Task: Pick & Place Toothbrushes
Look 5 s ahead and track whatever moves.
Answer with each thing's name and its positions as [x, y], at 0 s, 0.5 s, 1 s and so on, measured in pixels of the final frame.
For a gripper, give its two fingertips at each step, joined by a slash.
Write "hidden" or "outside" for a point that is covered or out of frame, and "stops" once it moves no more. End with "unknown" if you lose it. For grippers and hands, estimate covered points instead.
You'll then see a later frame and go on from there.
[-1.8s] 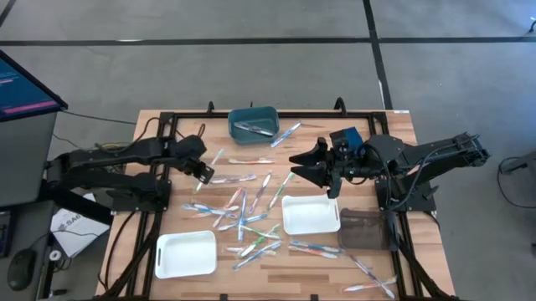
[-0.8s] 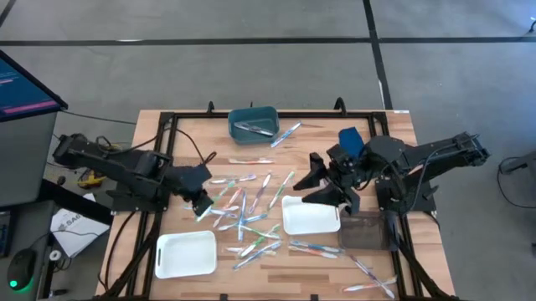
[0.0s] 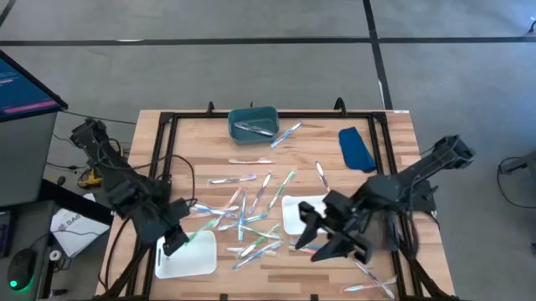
green wrapped toothbrush: [198, 232] hidden hidden hidden [183, 249] stops
robot's left gripper: [187, 240]/[187, 240] [181, 248]/[181, 248] [181, 250]/[181, 250] [181, 245]/[181, 245] [182, 246]/[182, 247] [178, 246]/[180, 256] [187, 236]/[190, 244] [177, 252]/[177, 253] [164, 247]/[164, 247] [165, 260]/[165, 260] [160, 250]/[160, 250]
robot's right gripper: [309, 259]/[295, 248] [291, 256]/[279, 245] [289, 253]/[278, 242] [287, 248]/[275, 237] [284, 243]/[273, 233] [281, 239]/[271, 228] [279, 234]/[270, 224] [278, 231]/[269, 221] [278, 231]/[269, 222] [277, 230]/[268, 220] [279, 234]/[269, 224]

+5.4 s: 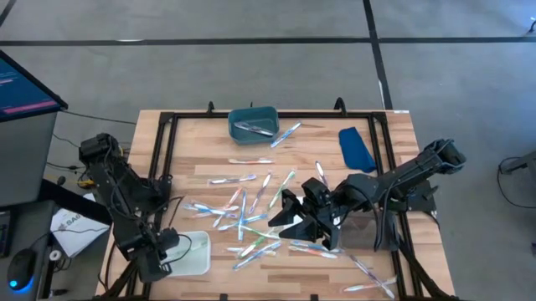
robot's left gripper: [159, 257]/[159, 257] [159, 261]/[159, 261] [161, 265]/[161, 265] [181, 252]/[181, 252] [201, 224]/[201, 224] [225, 203]/[225, 203] [253, 171]/[253, 171] [276, 167]/[276, 167] [275, 156]/[275, 156] stops
robot's right gripper: [279, 234]/[269, 224] [279, 234]/[269, 224] [279, 234]/[269, 224] [278, 232]/[269, 222] [281, 213]/[276, 204] [302, 189]/[303, 181] [328, 181]/[329, 173] [331, 169]/[333, 161] [330, 163]/[332, 156] [322, 165]/[325, 157] [320, 164]/[323, 157]

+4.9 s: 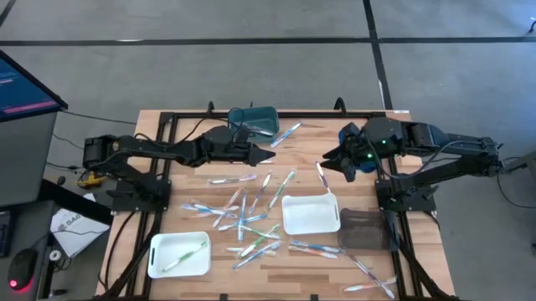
red wrapped toothbrush: [228, 207] [228, 207] [228, 207] [228, 207] [228, 207] [228, 207] [228, 207] [229, 206] [233, 202] [237, 198] [246, 189]
robot's left gripper: [275, 155]/[275, 155] [275, 159]/[275, 159] [262, 194]/[262, 194] [241, 196]/[241, 196] [232, 201]/[233, 201] [231, 195]/[234, 198] [231, 193]/[235, 197] [230, 198]/[234, 203] [231, 200]/[231, 201] [236, 192]/[237, 192] [261, 182]/[261, 183]

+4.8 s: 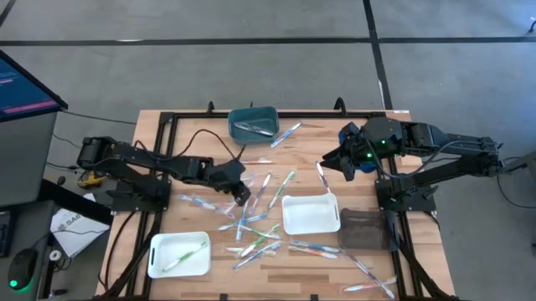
red wrapped toothbrush: [240, 196] [256, 179] [272, 162] [276, 158] [276, 159] [276, 160] [276, 162] [276, 162] [276, 164] [289, 169] [330, 184]
robot's left gripper: [248, 188]/[249, 189] [270, 174]/[270, 174] [277, 155]/[277, 155] [277, 152]/[277, 152] [277, 154]/[277, 154] [277, 154]/[277, 154] [278, 157]/[278, 157] [278, 157]/[278, 157] [278, 157]/[278, 158] [277, 158]/[276, 160] [277, 162]/[276, 164]
robot's right gripper: [320, 164]/[323, 158] [320, 165]/[323, 159] [312, 162]/[312, 156] [287, 174]/[288, 169] [279, 169]/[284, 163] [279, 164]/[284, 158] [272, 172]/[277, 166] [266, 174]/[271, 169] [271, 173]/[271, 173] [283, 178]/[283, 177] [329, 187]/[329, 187]

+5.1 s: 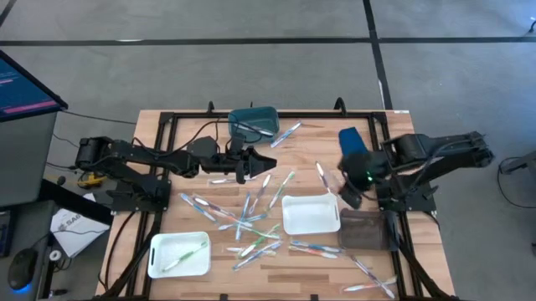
red wrapped toothbrush: [339, 187] [361, 211] [372, 228] [367, 229] stops
robot's left gripper: [277, 162]/[276, 165] [277, 167]/[276, 169] [277, 168]/[276, 171] [277, 169]/[276, 171] [277, 168]/[277, 171] [277, 169]/[277, 172] [277, 169]/[277, 172] [276, 176]/[276, 179] [262, 207]/[262, 209] [230, 209]/[229, 212] [220, 206]/[220, 210]
robot's right gripper: [340, 192]/[341, 191] [369, 205]/[369, 205] [374, 224]/[374, 224] [378, 233]/[378, 233] [370, 230]/[370, 229] [369, 231]/[369, 230] [368, 233]/[370, 228] [362, 238]/[366, 228] [335, 220]/[338, 210] [301, 183]/[304, 178] [284, 166]/[287, 162]

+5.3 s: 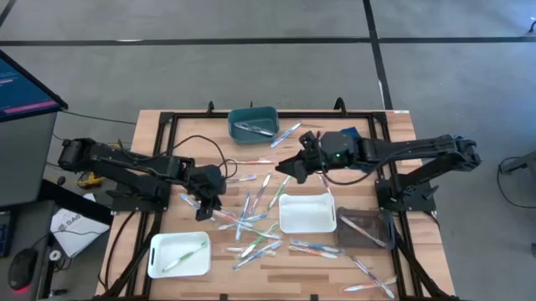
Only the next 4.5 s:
robot's left gripper: [221, 206]/[220, 210] [222, 204]/[221, 207] [222, 204]/[222, 207] [222, 204]/[222, 207] [217, 205]/[217, 208] [209, 215]/[209, 218] [206, 210]/[206, 213] [202, 212]/[204, 214] [201, 215]/[203, 217] [196, 216]/[197, 217]

